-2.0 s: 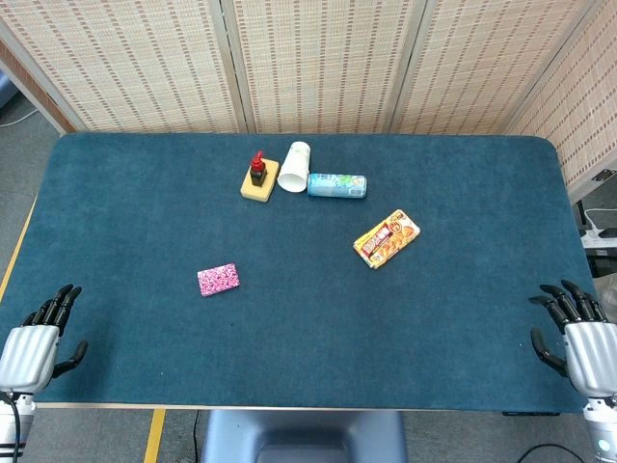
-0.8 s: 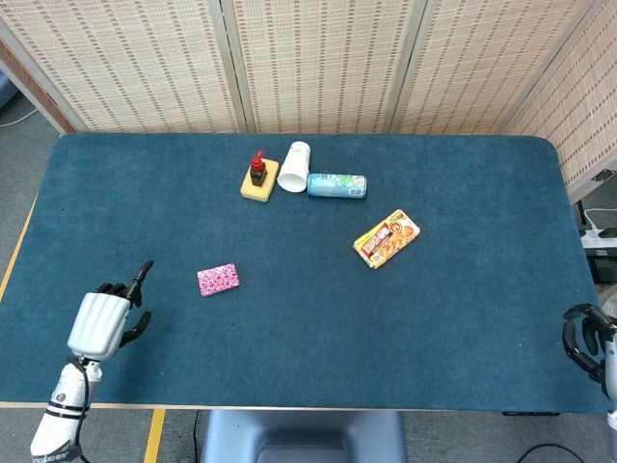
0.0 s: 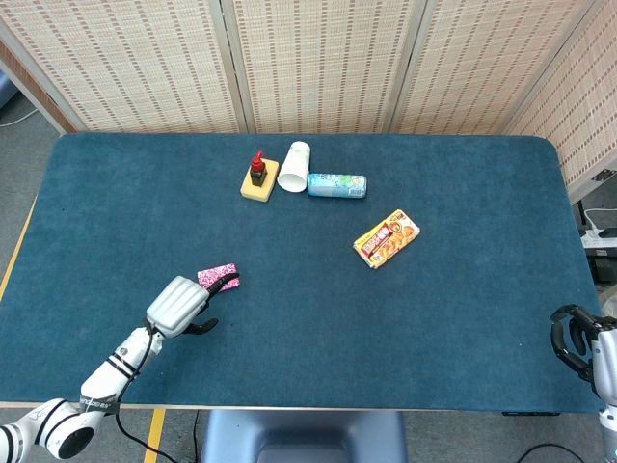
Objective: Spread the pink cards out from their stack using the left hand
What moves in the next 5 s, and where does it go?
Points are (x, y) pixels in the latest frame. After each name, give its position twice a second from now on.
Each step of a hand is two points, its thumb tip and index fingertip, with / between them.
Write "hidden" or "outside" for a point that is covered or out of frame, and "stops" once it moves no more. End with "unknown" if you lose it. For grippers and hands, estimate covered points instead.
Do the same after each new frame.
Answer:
left robot hand: (216, 320)/(237, 275) (222, 304)/(237, 267) (247, 309)/(264, 261) (254, 304)/(268, 269) (238, 303)/(251, 266) (228, 298)/(235, 262) (223, 296)/(228, 262) (216, 296)/(220, 263) stops

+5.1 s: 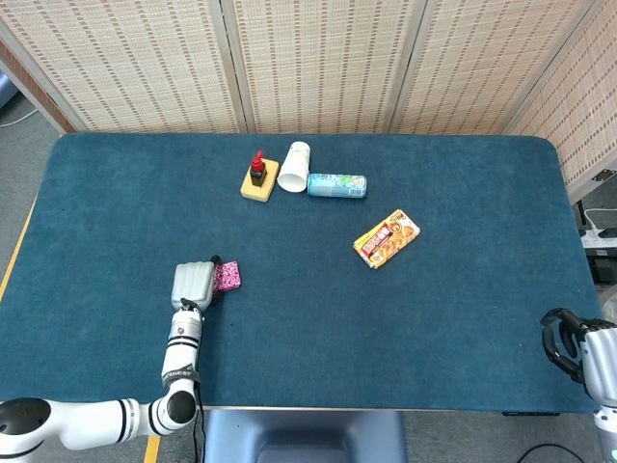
pink patterned card: (220, 277) (183, 274) (150, 275) stops
left robot hand: (215, 292)/(219, 262) (178, 291)/(182, 259) (146, 292)/(150, 260) (147, 295)/(150, 250) (174, 295)/(180, 251) (218, 297)/(227, 255) (222, 299)/(228, 258) (225, 302)/(228, 261) (221, 299)/(224, 261) (219, 296)/(221, 258) (217, 295)/(218, 262)

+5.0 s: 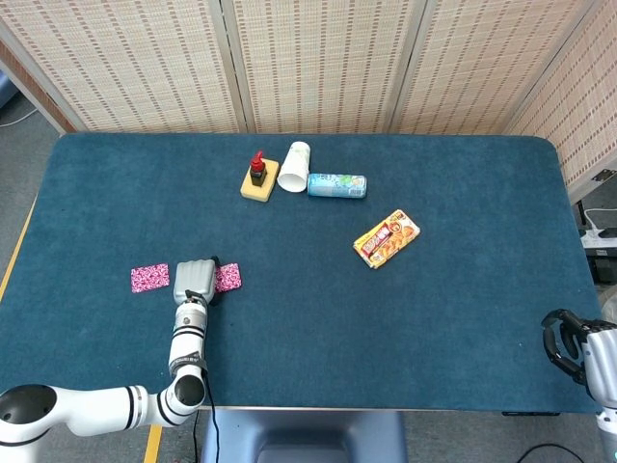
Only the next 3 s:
pink patterned card: (220, 280) (222, 280) (200, 283) (173, 300) (160, 313) stops
left robot hand: (217, 295)/(218, 262) (219, 295)/(219, 264) (195, 300)/(196, 268) (168, 317)/(169, 285) (156, 330)/(156, 296) (157, 333)/(157, 292) (157, 324)/(158, 289)

